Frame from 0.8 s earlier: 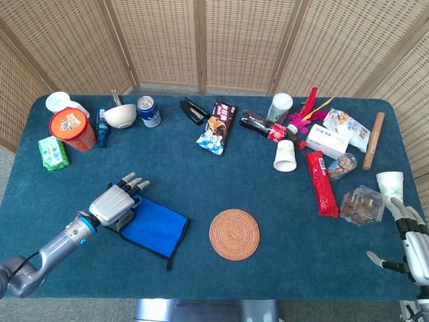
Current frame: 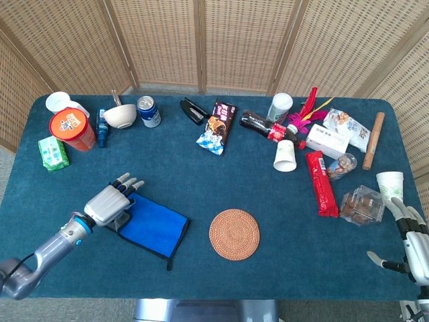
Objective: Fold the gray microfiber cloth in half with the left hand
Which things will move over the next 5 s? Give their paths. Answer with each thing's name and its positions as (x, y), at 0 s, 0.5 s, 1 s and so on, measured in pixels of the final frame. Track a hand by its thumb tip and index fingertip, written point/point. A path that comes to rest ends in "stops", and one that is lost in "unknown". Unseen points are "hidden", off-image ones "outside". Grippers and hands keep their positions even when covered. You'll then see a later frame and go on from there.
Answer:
left robot hand: (126, 215)/(134, 201) (116, 218)/(123, 205) (108, 218)/(115, 205) (101, 217)/(109, 204) (97, 215)/(105, 202) (93, 213)/(105, 198) (96, 213)/(114, 191) (98, 218)/(119, 190) (91, 218)/(111, 189) (81, 215)/(96, 181) (71, 218)/(82, 181)

